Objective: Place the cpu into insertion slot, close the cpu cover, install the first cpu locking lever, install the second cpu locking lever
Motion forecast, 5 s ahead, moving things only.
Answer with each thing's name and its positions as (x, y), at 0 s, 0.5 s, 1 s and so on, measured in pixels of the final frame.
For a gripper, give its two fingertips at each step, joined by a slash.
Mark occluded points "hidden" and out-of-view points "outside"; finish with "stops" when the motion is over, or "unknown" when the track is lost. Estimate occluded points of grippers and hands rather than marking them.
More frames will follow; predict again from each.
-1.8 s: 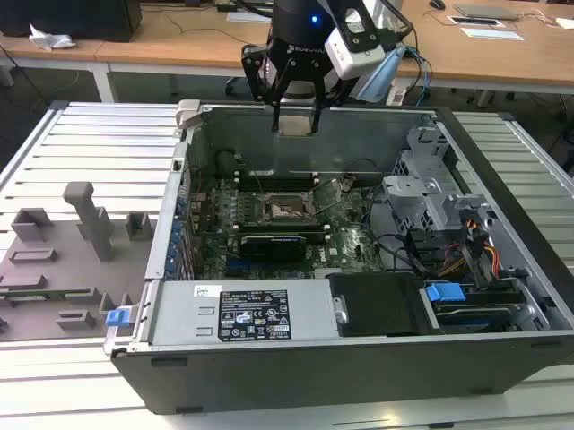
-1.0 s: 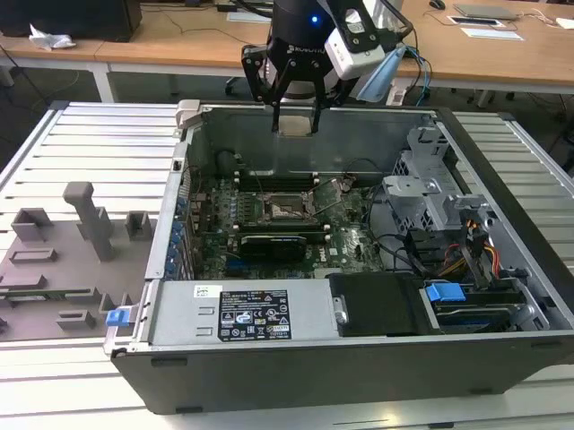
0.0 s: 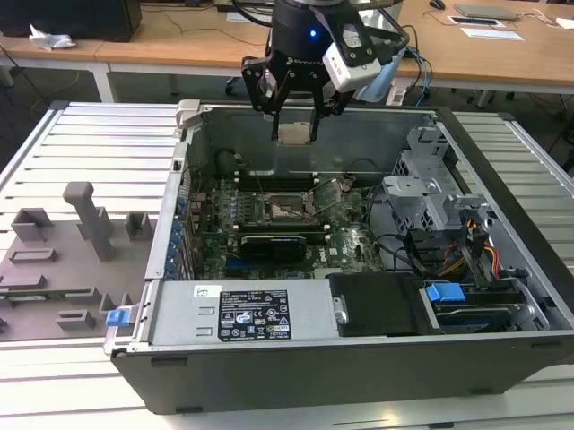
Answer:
square silver CPU: (294, 134) (294, 141) (293, 147) (292, 152) (292, 157) (292, 161) (292, 165) (291, 167) stops
gripper: (309, 140)/(277, 139) (308, 147)/(277, 146) (308, 151)/(277, 150) (307, 157)/(277, 156) (307, 161)/(277, 160) (306, 166)/(276, 166) (307, 170)/(277, 168) (307, 173)/(278, 168) (308, 175)/(279, 168) stops

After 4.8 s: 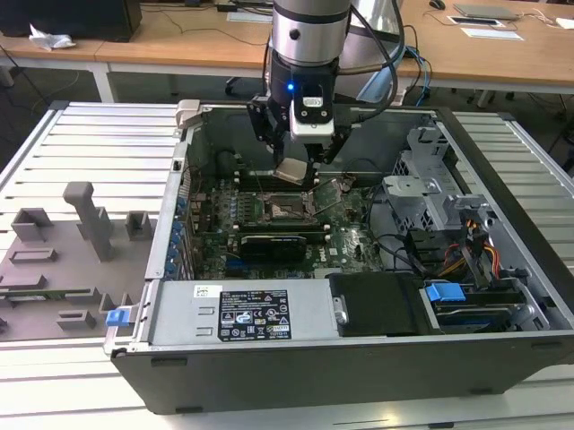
square silver CPU: (291, 171) (291, 172) (291, 173) (291, 174) (292, 175) (292, 177) (293, 179) (293, 181) (294, 182) (294, 184) (294, 188)
gripper: (308, 179)/(281, 168) (308, 180)/(282, 168) (308, 182)/(284, 169) (308, 184)/(286, 169) (307, 186)/(288, 170) (306, 190)/(291, 171) (305, 192)/(293, 172) (303, 194)/(295, 174) (302, 195)/(296, 175) (301, 198)/(298, 178) (300, 203)/(297, 182)

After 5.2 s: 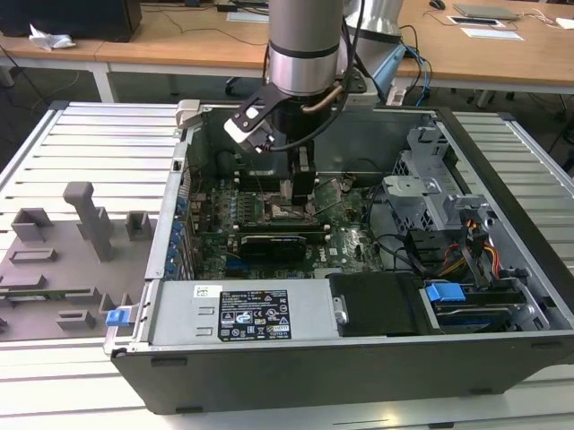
square silver CPU: (294, 189) (294, 191) (294, 193) (294, 195) (293, 198) (292, 199) (291, 200) (290, 201) (288, 202) stops
gripper: (299, 205)/(297, 184) (299, 207)/(296, 187) (298, 210)/(295, 190) (297, 209)/(295, 189) (296, 209)/(294, 190) (296, 209)/(293, 190) (296, 209)/(293, 190) (293, 209)/(290, 190) (291, 212)/(288, 194) stops

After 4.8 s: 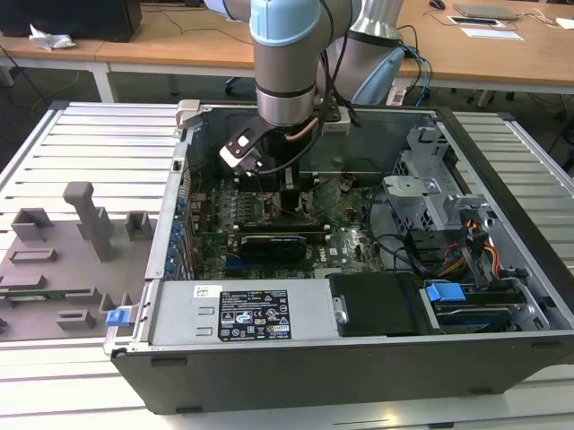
gripper: (289, 215)/(287, 196) (288, 216)/(287, 198) (288, 217)/(287, 198) (288, 218)/(287, 196) (288, 217)/(287, 196) (289, 212)/(287, 190) (289, 210)/(287, 188) (289, 208)/(287, 190) (288, 202)/(288, 197) stops

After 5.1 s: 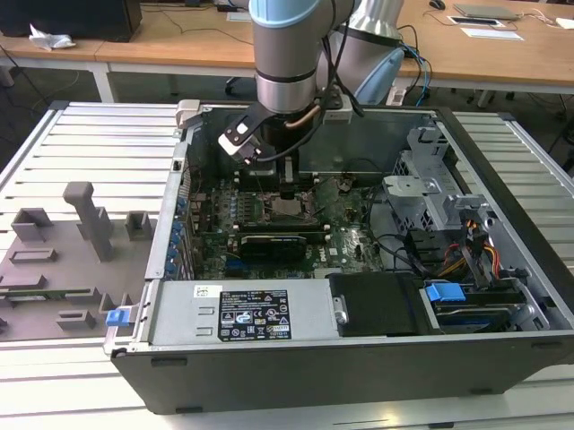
gripper: (288, 198)/(288, 198) (289, 192)/(289, 191) (290, 186)/(290, 186) (294, 185)/(294, 185) (294, 185)/(294, 185) (295, 185)/(295, 185) (295, 185)/(295, 185) (297, 185)/(297, 185) (303, 185)/(303, 185) (307, 185)/(307, 185) (311, 185)/(311, 185)

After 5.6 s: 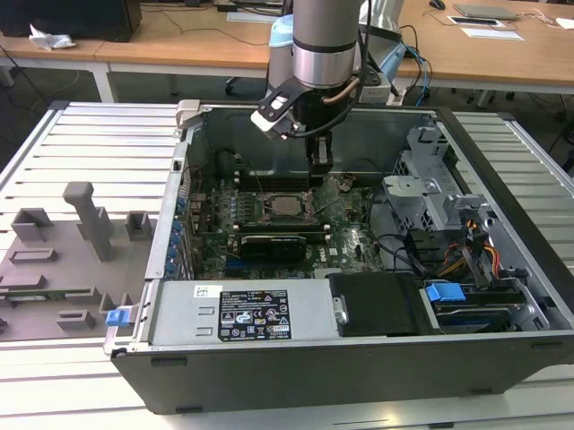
metal CPU socket cover: (310, 200) (310, 200) (310, 200) (310, 200) (310, 200) (310, 200) (310, 200) (310, 200) (310, 200) (305, 201) (286, 206)
gripper: (316, 185)/(316, 185) (320, 185)/(320, 185) (325, 185)/(325, 185) (332, 185)/(332, 185) (340, 185)/(340, 185) (349, 185)/(349, 185) (349, 185)/(349, 185) (348, 190)/(348, 190) (347, 192)/(347, 192) (345, 192)/(345, 192) (339, 191)/(339, 191)

